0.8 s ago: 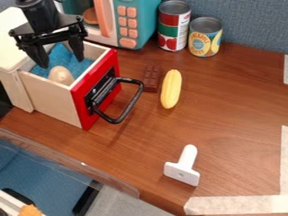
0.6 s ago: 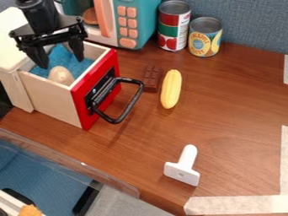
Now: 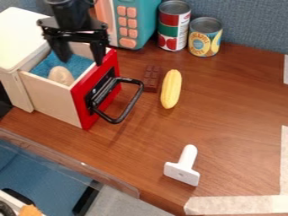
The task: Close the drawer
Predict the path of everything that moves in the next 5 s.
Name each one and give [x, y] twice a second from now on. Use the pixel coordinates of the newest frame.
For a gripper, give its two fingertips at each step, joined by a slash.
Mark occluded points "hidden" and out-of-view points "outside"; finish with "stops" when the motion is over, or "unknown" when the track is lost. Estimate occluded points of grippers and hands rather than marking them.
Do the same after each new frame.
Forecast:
wooden drawer with red front: [73, 82] [73, 82] [73, 82] [73, 82] [73, 82] [63, 78] [49, 74] [39, 70] [28, 65] stops
black robot gripper: [65, 62]/[99, 65] [104, 60]/[133, 73] [145, 71]/[163, 93] [152, 82]/[164, 108] [148, 92]/[157, 122] [135, 98]/[143, 129] [122, 98]/[129, 129] [111, 92]/[118, 122] [100, 88]/[106, 117] [102, 90]/[108, 119] [121, 102]/[128, 133]

